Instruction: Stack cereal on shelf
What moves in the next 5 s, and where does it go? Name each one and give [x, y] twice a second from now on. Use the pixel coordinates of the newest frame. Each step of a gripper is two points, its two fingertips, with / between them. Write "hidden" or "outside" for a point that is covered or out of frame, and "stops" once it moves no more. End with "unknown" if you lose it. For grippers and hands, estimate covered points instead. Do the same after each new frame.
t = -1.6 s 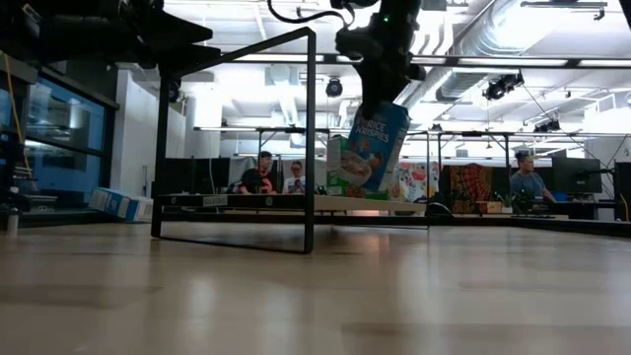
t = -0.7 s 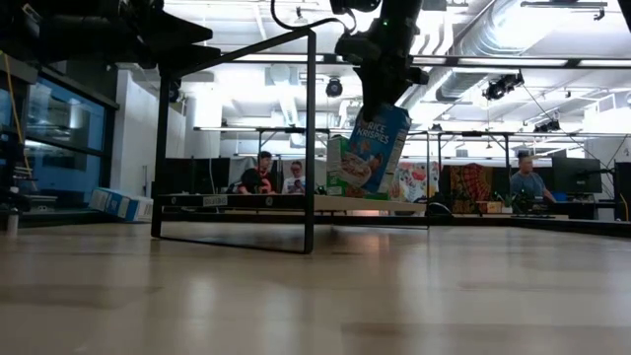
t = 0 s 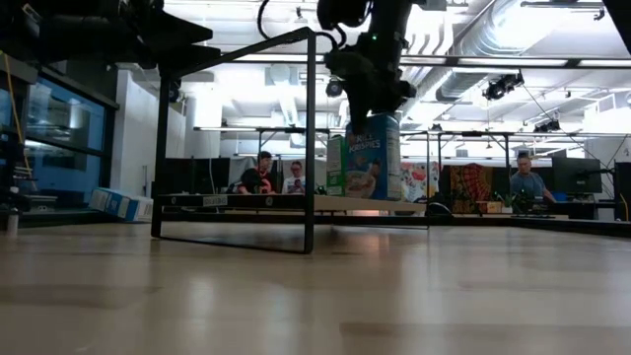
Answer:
blue Rice Krispies box: [373, 157] [373, 157] [374, 157] [374, 157] [374, 157] [370, 157] [362, 156] [354, 156] [351, 155] [348, 155] [339, 156]
robot's right gripper: [354, 134]/[371, 137] [363, 97]/[378, 98] [450, 77]/[463, 76] [429, 142]/[433, 143] [410, 155]/[411, 155] [397, 174]/[397, 174] [381, 179]/[381, 179] [339, 182]/[339, 182] [367, 196]/[367, 196] [360, 182]/[360, 182] [348, 184]/[348, 184]

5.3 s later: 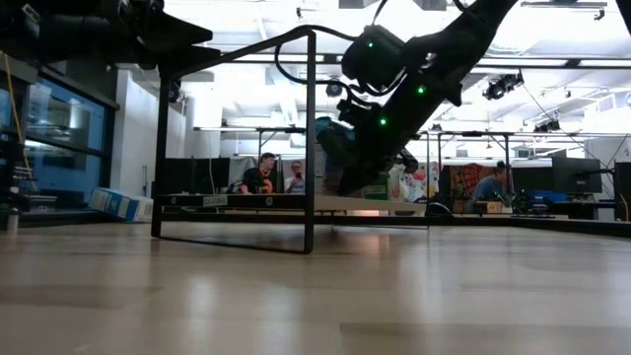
blue Rice Krispies box: [331, 157] [330, 157] [327, 158] [321, 158] stops
robot's left gripper: [222, 54]/[214, 38] [222, 54]/[214, 38] [222, 54]/[214, 38] [222, 54]/[214, 38] [222, 54]/[214, 38] [221, 57]/[214, 41] [221, 58]/[214, 42] [222, 60]/[217, 44] [182, 130]/[194, 128] [166, 174]/[166, 174] [151, 193]/[151, 193]
robot's right gripper: [340, 193]/[340, 193] [344, 191]/[344, 191] [340, 188]/[340, 188] [330, 185]/[330, 185] [331, 186]/[331, 186] [397, 155]/[397, 155] [435, 78]/[436, 78] [465, 97]/[488, 98] [476, 135]/[501, 133] [452, 134]/[454, 134] [435, 132]/[435, 132]

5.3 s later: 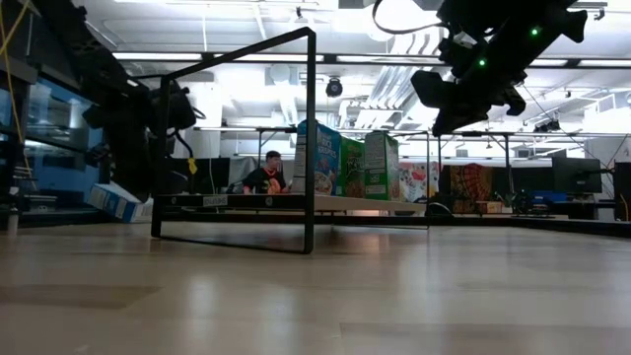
blue Rice Krispies box: [121, 203] [153, 205] [203, 214] [202, 214] [196, 215] [182, 216] [179, 216] [184, 216] [189, 216] [190, 216] [198, 216]
robot's left gripper: [146, 199]/[146, 199] [146, 220]/[146, 220] [175, 201]/[175, 201] [188, 190]/[188, 190] [176, 213]/[176, 213] [170, 190]/[170, 190] [148, 192]/[148, 192] [144, 214]/[144, 214] [134, 219]/[134, 219] [125, 207]/[125, 207] [145, 204]/[145, 204]

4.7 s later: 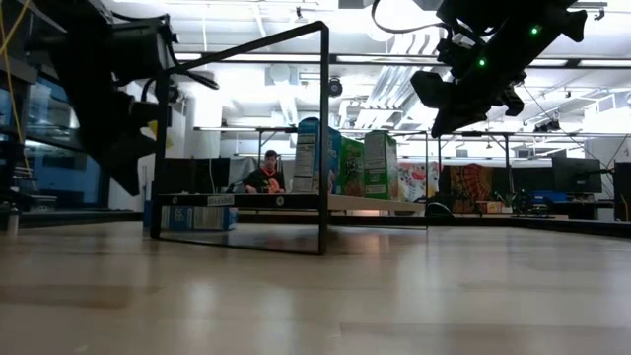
blue Rice Krispies box: [190, 216] [204, 216] [217, 216] [220, 216] [215, 215] [202, 214] [195, 214] stops
robot's left gripper: [135, 194]/[135, 194] [142, 211]/[142, 211] [184, 207]/[184, 207] [226, 176]/[226, 176] [234, 207]/[234, 207] [200, 201]/[200, 201] [185, 192]/[185, 192] [167, 195]/[167, 195] [167, 195]/[167, 195] [163, 206]/[163, 206] [166, 190]/[166, 190]

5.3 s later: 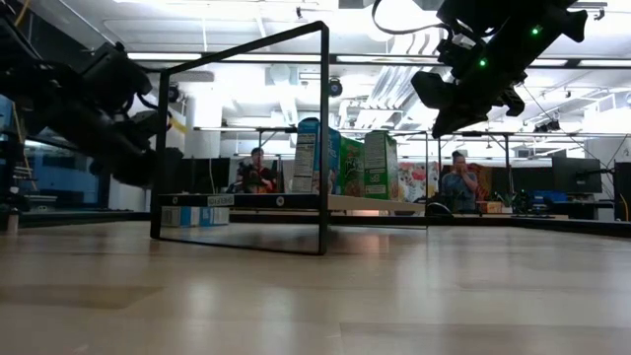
blue Rice Krispies box: [195, 214] [196, 214] [195, 206] [194, 199] [200, 194] [203, 192] [206, 191] [209, 191] [213, 192] stops
robot's left gripper: [174, 190]/[174, 190] [172, 202]/[172, 202] [164, 206]/[164, 206] [159, 210]/[159, 210] [177, 194]/[177, 194] [185, 184]/[185, 184] [187, 180]/[187, 180] [197, 172]/[197, 172] [206, 165]/[206, 165] [207, 165]/[207, 165] [219, 131]/[221, 131]

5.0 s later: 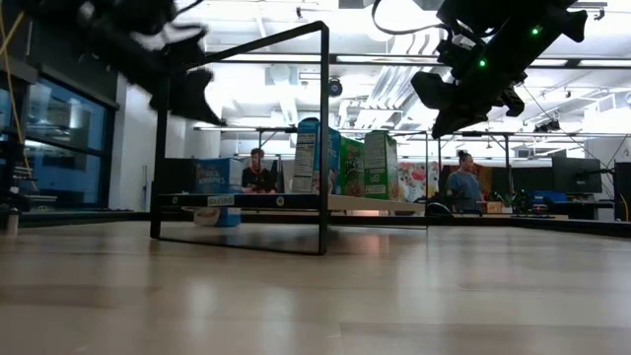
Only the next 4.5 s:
robot's left gripper: [219, 131]/[221, 131] [237, 100]/[243, 102] [246, 136]/[246, 131] [238, 125]/[234, 128] [241, 123]/[240, 127] [248, 123]/[240, 127] [241, 127]/[236, 124] [247, 125]/[245, 116] [247, 125]/[245, 117] [234, 152]/[224, 151]

